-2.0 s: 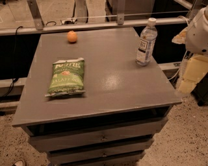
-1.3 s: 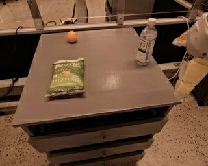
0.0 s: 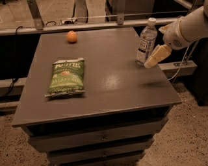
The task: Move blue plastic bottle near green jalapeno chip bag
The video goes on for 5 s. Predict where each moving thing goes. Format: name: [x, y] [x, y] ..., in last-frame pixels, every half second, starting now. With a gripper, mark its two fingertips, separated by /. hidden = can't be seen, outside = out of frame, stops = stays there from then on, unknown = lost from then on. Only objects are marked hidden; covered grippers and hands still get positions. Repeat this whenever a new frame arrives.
clear plastic bottle with white cap: [146, 44] [146, 44] [146, 44] [147, 43] [151, 39] [161, 29] [163, 26] [153, 32] [137, 41] [125, 42] [124, 42]
robot gripper: [146, 66]/[160, 29] [143, 64]/[157, 32] [141, 61]/[155, 34] [142, 56]/[153, 38] [150, 48]/[154, 40] [160, 40]/[164, 31] [162, 36]/[166, 27] [152, 43]/[157, 33] [137, 51]/[141, 42] [124, 53]/[128, 45] [124, 53]/[128, 45]

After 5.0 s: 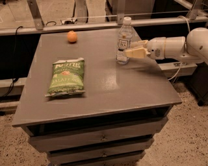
clear plastic bottle with white cap: [124, 42] [120, 40] [107, 33] [102, 33] [103, 38] [104, 44] stops
robot gripper: [124, 53]/[128, 45] [120, 51]/[124, 43] [108, 46]/[111, 37] [104, 45]/[107, 36] [104, 50]/[108, 41] [105, 56]/[108, 47] [104, 58]/[108, 50] [104, 58]/[108, 50] [103, 60]/[108, 51] [105, 68]/[114, 51] [114, 61]/[123, 39]

